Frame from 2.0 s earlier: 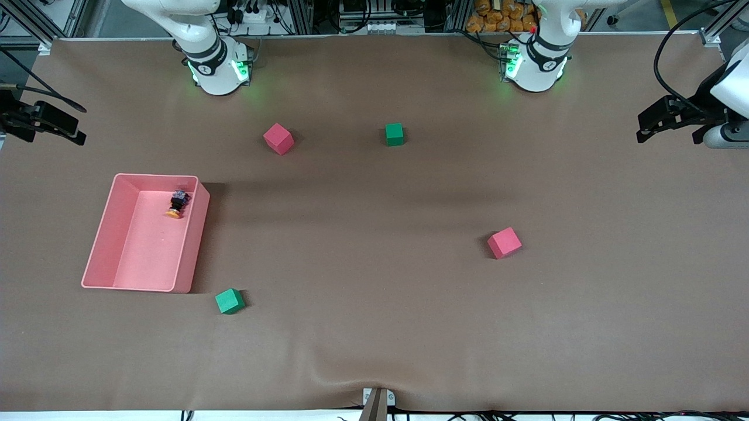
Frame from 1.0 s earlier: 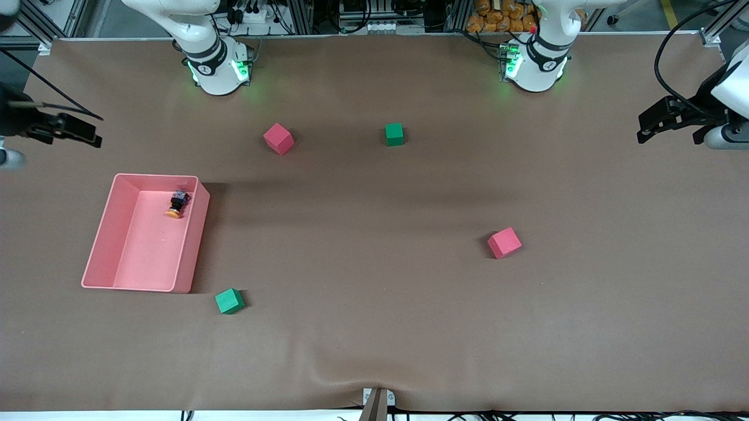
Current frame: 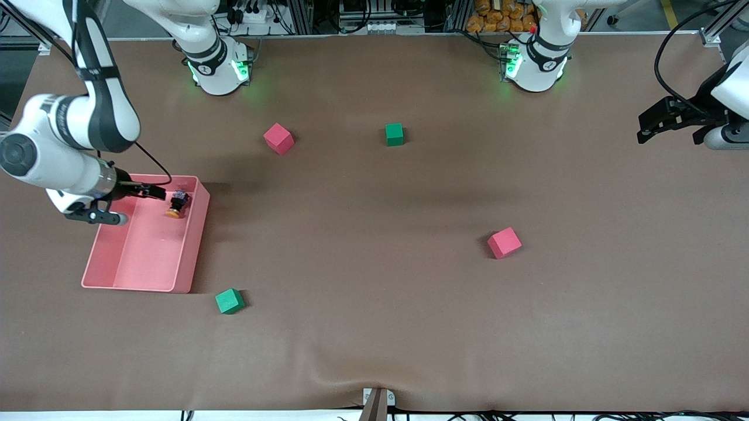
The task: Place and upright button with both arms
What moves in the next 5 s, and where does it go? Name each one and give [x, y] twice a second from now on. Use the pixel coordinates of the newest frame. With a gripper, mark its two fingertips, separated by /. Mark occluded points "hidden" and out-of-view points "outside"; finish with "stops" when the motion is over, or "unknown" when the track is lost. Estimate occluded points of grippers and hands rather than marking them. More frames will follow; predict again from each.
black push button with orange cap: [178, 203] [178, 203] [178, 203] [178, 203] [178, 203] [177, 203] [173, 204] [159, 209] [177, 210] hidden hidden
robot's right gripper: [130, 192]/[161, 196] [156, 200]/[185, 203] [166, 199]/[194, 202] [166, 198]/[193, 202] [163, 198]/[190, 202] [170, 199]/[187, 201] [172, 200]/[184, 202] [157, 204]/[170, 206] [154, 207]/[169, 207] [259, 205]/[275, 204] [342, 216]/[356, 216]

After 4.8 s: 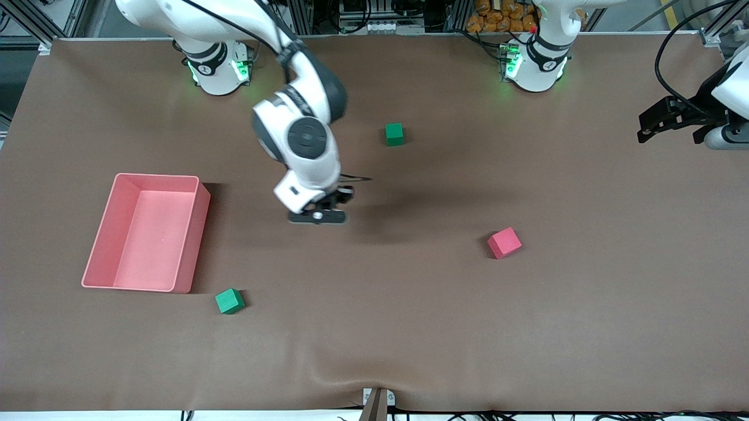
robot's left gripper: [642, 139]/[693, 139] [640, 139]/[692, 139] [640, 139]/[692, 139] [640, 139]/[692, 139] [639, 138]/[690, 138] [631, 138]/[681, 138] [612, 132]/[661, 134] [581, 124]/[630, 130] [537, 143]/[577, 150] [484, 177]/[523, 177] [425, 204]/[461, 204]
robot's right gripper: [319, 204]/[334, 204] [359, 223]/[373, 223] [366, 227]/[379, 227] [358, 226]/[386, 226] [322, 225]/[355, 227] [254, 227]/[291, 226] [180, 208]/[218, 208] [141, 197]/[178, 197] [120, 194]/[158, 192] [108, 182]/[148, 180] [73, 170]/[119, 162]

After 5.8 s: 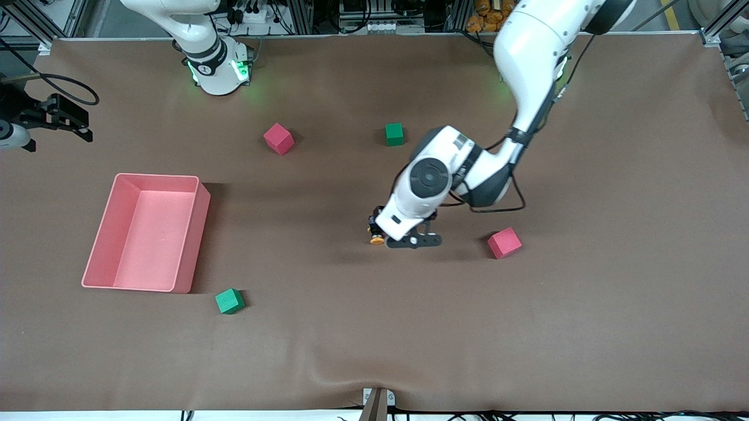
black push button with orange cap: [376, 229] hidden hidden hidden hidden hidden hidden hidden hidden [373, 214] [370, 202]
robot's left gripper: [384, 220]/[416, 219] [362, 223]/[393, 220] [359, 225]/[389, 222] [364, 229]/[391, 226] [363, 228]/[389, 225] [365, 229]/[388, 226] [368, 229]/[386, 227] [369, 230]/[382, 229] [357, 228]/[371, 225] [360, 218]/[373, 214] [351, 194]/[363, 187]
robot's right gripper: [38, 147]/[90, 138] [44, 149]/[92, 146] [44, 150]/[91, 147] [46, 150]/[93, 150] [59, 147]/[104, 148] stops

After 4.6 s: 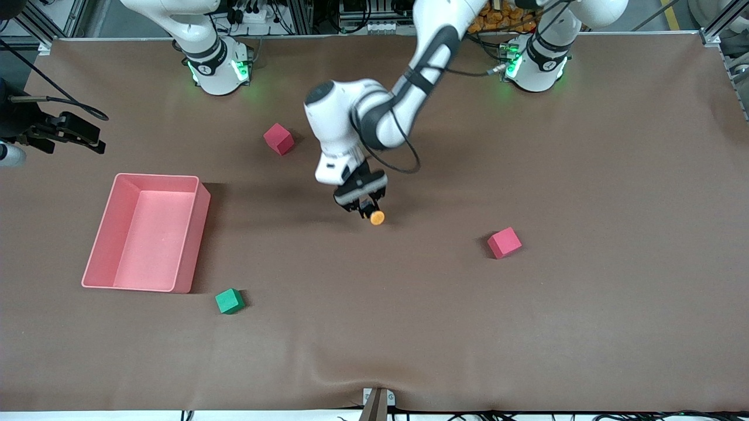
black push button with orange cap: [373, 214] [368, 198] [368, 192] [370, 192] stops
robot's left gripper: [362, 215]/[375, 210] [352, 193]/[365, 187] [361, 196]/[374, 190] [364, 197]/[376, 192] [367, 200]/[379, 194] [368, 200]/[380, 195] [370, 201]/[382, 196] [366, 202]/[385, 193] [360, 196]/[386, 184] [355, 181]/[382, 169] [350, 167]/[379, 152]

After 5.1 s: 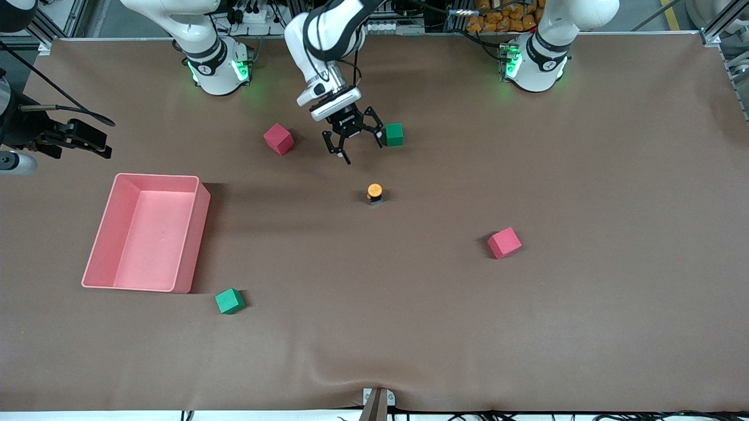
robot's left gripper: [351, 164]/[380, 149] [372, 162]/[408, 147] [428, 176]/[471, 165] [504, 178]/[552, 173] [572, 180]/[621, 180] [610, 148]/[658, 147] [614, 138]/[661, 137] [617, 138]/[665, 138] [620, 140]/[667, 139] [628, 141]/[677, 140] [621, 140]/[669, 139]

